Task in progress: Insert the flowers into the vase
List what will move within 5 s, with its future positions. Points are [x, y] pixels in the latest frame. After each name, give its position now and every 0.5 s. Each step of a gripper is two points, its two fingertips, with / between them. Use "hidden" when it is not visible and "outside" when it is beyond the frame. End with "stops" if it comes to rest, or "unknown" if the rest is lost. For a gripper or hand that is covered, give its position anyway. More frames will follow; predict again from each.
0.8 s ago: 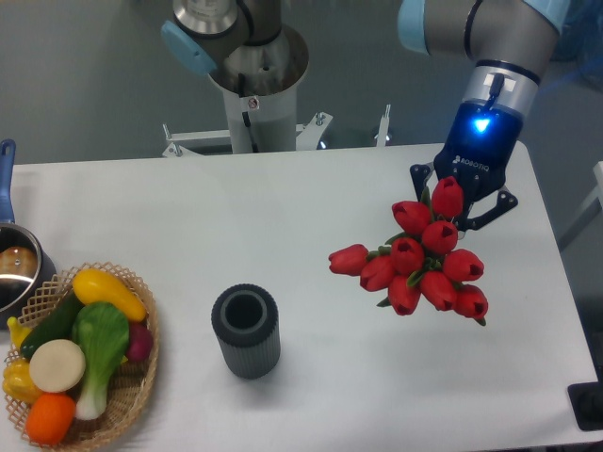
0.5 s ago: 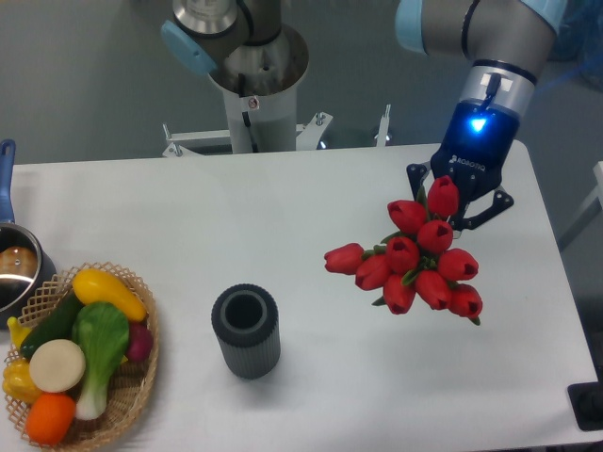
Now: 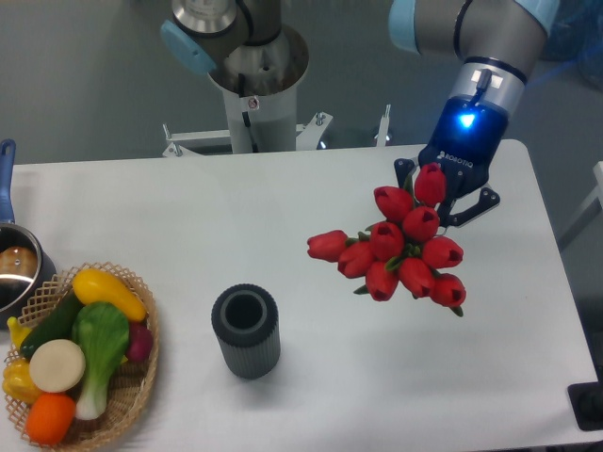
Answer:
red tulip bouquet: [398, 243] [364, 222] [300, 203] [248, 187] [230, 202] [232, 213] [228, 233] [225, 254] [221, 274] [222, 279] [225, 284]
gripper: [419, 251]/[411, 247] [386, 244]/[377, 240] [310, 246]/[303, 240] [265, 234]/[259, 228] [250, 251]/[244, 245] [248, 257]/[243, 251] [252, 268]/[246, 261] [238, 279]/[233, 272] [235, 301]/[230, 294] [235, 303]/[230, 296] [241, 308]/[235, 300]

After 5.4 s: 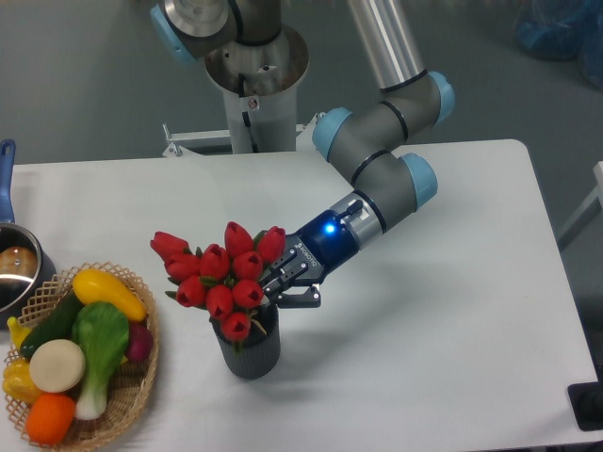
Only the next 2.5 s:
red tulip bouquet: [227, 287] [221, 293] [215, 299] [210, 304] stops
gripper: [244, 308]/[238, 300] [247, 313]/[236, 299] [254, 315]/[238, 294] [297, 315]/[258, 272] [355, 300]/[310, 265] [448, 240]/[394, 219]

